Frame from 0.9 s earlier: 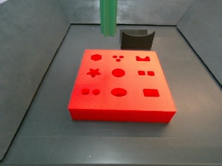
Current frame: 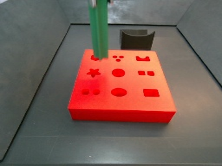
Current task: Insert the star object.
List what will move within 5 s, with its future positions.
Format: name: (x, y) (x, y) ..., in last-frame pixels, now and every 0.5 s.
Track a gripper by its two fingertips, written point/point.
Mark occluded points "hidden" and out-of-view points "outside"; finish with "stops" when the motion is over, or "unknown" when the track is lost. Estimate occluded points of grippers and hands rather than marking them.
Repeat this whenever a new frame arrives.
green star peg: (99, 27) (93, 33) (89, 41) (93, 42) (94, 41) (97, 39) (97, 39) (96, 41) (95, 42) (95, 48) (95, 54)
robot gripper: (94, 7)/(110, 4) (87, 21)/(103, 18) (85, 32)/(99, 29) (90, 32)/(104, 30) (92, 32)/(106, 29) (95, 31)/(108, 27) (95, 31)/(109, 27) (94, 32)/(108, 28) (92, 34)/(106, 31) (92, 40)/(105, 37) (92, 48)/(105, 45)

